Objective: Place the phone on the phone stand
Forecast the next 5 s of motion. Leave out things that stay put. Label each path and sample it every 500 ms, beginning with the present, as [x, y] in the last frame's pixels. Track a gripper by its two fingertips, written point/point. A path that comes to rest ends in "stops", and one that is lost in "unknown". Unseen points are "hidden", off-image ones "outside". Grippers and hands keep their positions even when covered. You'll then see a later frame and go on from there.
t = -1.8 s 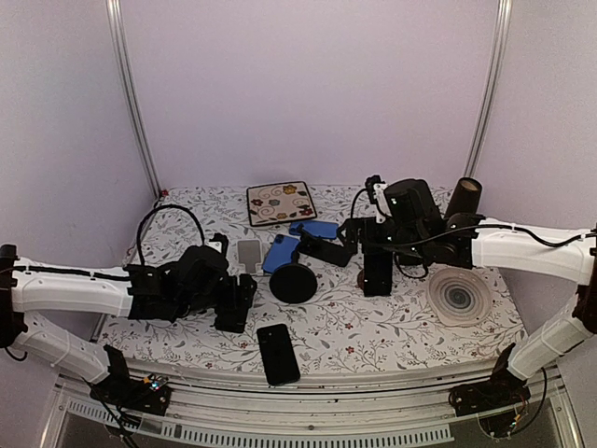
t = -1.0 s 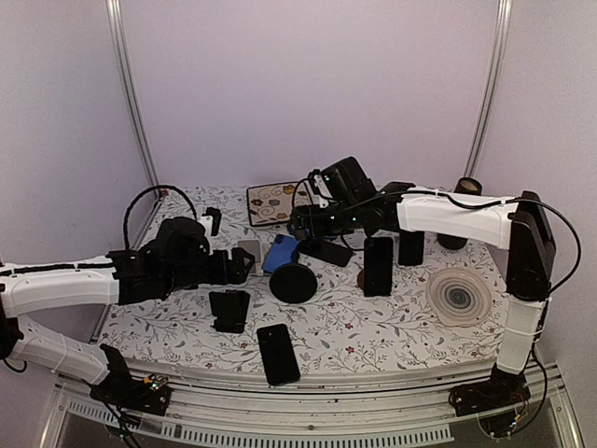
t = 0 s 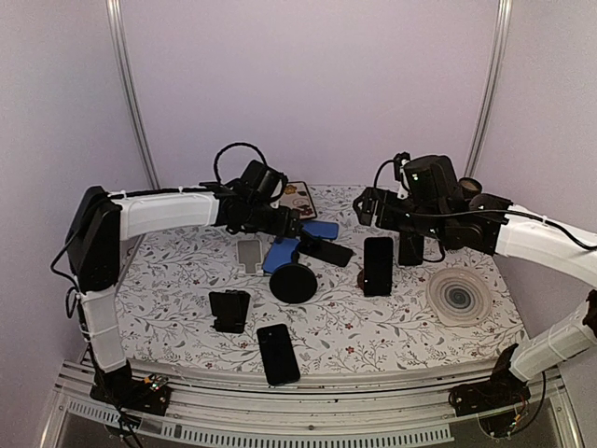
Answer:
black round-base phone stand: [294, 271] [294, 271] [294, 271] [291, 272] [286, 273] [280, 274] [277, 274] [282, 274] [290, 274] stops
robot's left gripper: [267, 221]/[298, 226] [270, 234]/[299, 241] [269, 240]/[297, 249] [272, 241]/[299, 250] [262, 244]/[287, 252] [265, 246]/[284, 252] [268, 247]/[285, 252] [272, 238]/[288, 244] [278, 230]/[294, 235] [268, 235]/[290, 242] [264, 239]/[286, 247]
robot's right gripper: [355, 203]/[392, 212] [369, 201]/[405, 211] [371, 204]/[407, 214] [374, 207]/[409, 217] [374, 209]/[410, 219] [374, 210]/[410, 220] stops

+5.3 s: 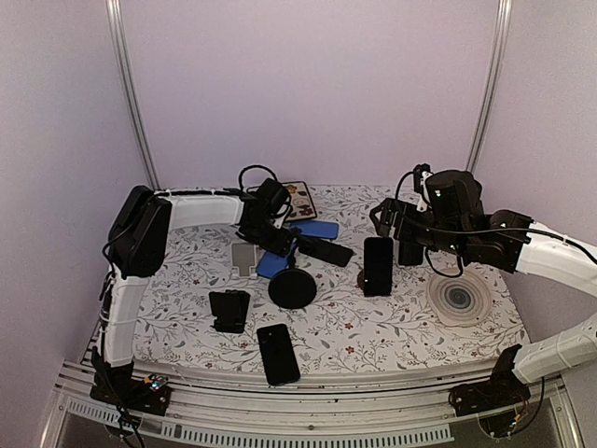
black round-base phone stand: [292, 274] [287, 275] [283, 276] [278, 277] [273, 278] stops
robot's left gripper: [266, 243]/[287, 252] [266, 244]/[289, 254] [275, 245]/[302, 259] [270, 244]/[297, 257] [271, 243]/[294, 254] [274, 236]/[296, 246] [280, 234]/[298, 241] [299, 244]/[317, 252] [335, 236]/[354, 242] [340, 235]/[356, 237] [342, 240]/[358, 242]
robot's right gripper: [372, 213]/[407, 223] [371, 215]/[407, 224] [372, 215]/[407, 225] [371, 217]/[407, 226] [372, 219]/[407, 228] [372, 221]/[407, 229] [376, 217]/[411, 226] [376, 218]/[411, 227] [378, 220]/[414, 227] [382, 222]/[418, 227] [385, 222]/[421, 226]

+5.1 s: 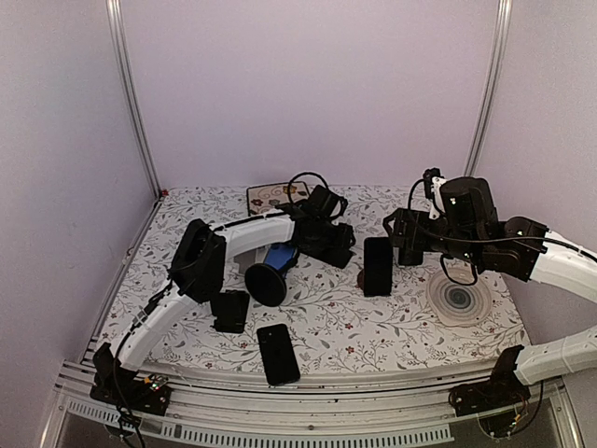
black phone: [326, 253] [306, 259] [294, 261] [288, 260] [287, 259] [287, 259] [287, 259] [288, 260] [276, 256] stops
black round-base phone stand: [271, 278] [268, 277] [263, 277] [259, 277] [244, 268] stops
blue phone: [278, 257] [272, 257] [262, 257] [249, 257] [236, 256] [234, 255] stops
white and grey phone stand: [245, 257] [242, 257] [236, 255] [226, 253] [211, 253] [205, 253] stops
robot's left gripper: [338, 241]/[354, 243] [325, 256]/[342, 260] [305, 268]/[323, 273] [282, 265]/[302, 271] [260, 257]/[280, 261] [254, 253]/[275, 257] [273, 253]/[298, 262] [278, 255]/[301, 264] [284, 255]/[300, 262] [279, 255]/[301, 265] [268, 244]/[296, 255]

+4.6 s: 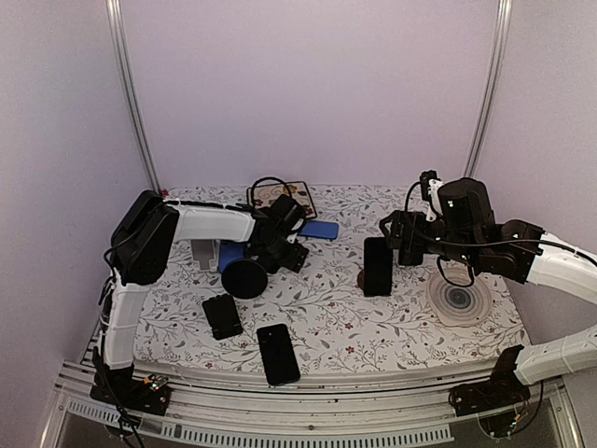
black phone: [274, 255] [276, 254] [276, 254] [277, 254] [287, 265] [289, 272] [288, 274] [288, 274] [288, 273] [285, 266] [285, 257]
robot's left gripper: [278, 255]/[301, 265] [264, 242]/[293, 252] [265, 244]/[292, 253] [269, 247]/[291, 255] [281, 255]/[302, 264] [282, 265]/[305, 275] [281, 265]/[306, 276] [284, 265]/[304, 274] [281, 263]/[301, 273] [278, 255]/[299, 266] [279, 248]/[300, 260]
robot's right gripper: [381, 223]/[417, 227] [382, 223]/[417, 227] [385, 221]/[420, 226] [385, 223]/[420, 227] [384, 223]/[420, 227] [382, 226]/[417, 230] [381, 226]/[416, 230] [378, 227]/[413, 231] [376, 228]/[411, 231] [372, 230]/[406, 233] [350, 220]/[385, 223]

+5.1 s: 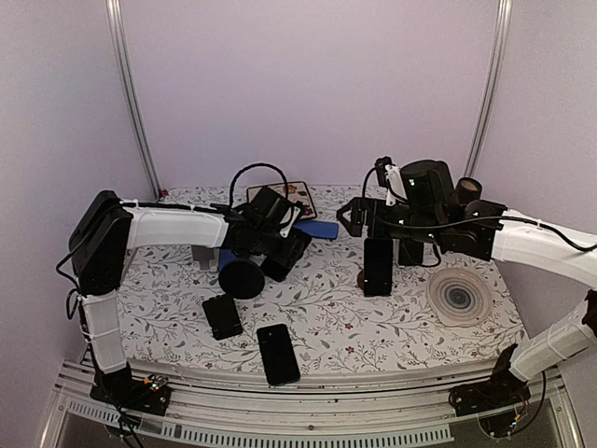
black phone: [285, 254] [292, 248] [301, 243] [307, 240] [310, 241] [316, 235] [326, 220] [327, 211] stops
robot's left gripper: [279, 243]/[300, 255] [285, 236]/[305, 249] [297, 228]/[317, 243] [303, 226]/[323, 242] [301, 223]/[326, 243] [289, 217]/[320, 243] [277, 221]/[308, 248] [280, 221]/[310, 247] [296, 217]/[321, 241] [308, 214]/[319, 225] [313, 220]/[315, 222]
robot's right gripper: [338, 215]/[372, 217] [313, 217]/[344, 221] [314, 214]/[333, 222] [318, 226]/[327, 231] [321, 228]/[323, 229] [329, 226]/[330, 227] [341, 208]/[342, 210] [346, 198]/[347, 200] [345, 198]/[346, 200] [349, 202]/[350, 204] [349, 202]/[350, 204]

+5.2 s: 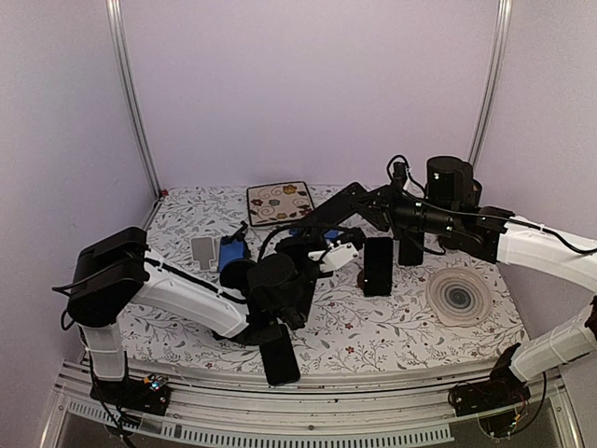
black phone: [332, 211] [332, 209] [327, 205] [325, 213] [327, 222] [322, 218] [320, 217] [320, 221] [320, 223] [325, 216] [330, 220]
robot's left gripper: [314, 220]/[316, 222] [315, 219]/[316, 220] [316, 214]/[319, 215] [317, 236]/[319, 238] [320, 245]/[321, 246] [317, 239]/[318, 240] [316, 239]/[317, 240] [308, 233]/[326, 244] [293, 237]/[324, 256] [280, 251]/[308, 269] [267, 291]/[288, 304]
robot's right gripper: [350, 202]/[351, 205] [349, 195]/[352, 203] [351, 175]/[363, 197] [344, 181]/[365, 192] [327, 192]/[353, 203] [319, 196]/[341, 210] [319, 196]/[337, 209] [319, 202]/[337, 214] [321, 203]/[341, 214] [322, 196]/[343, 205] [327, 203]/[349, 209]

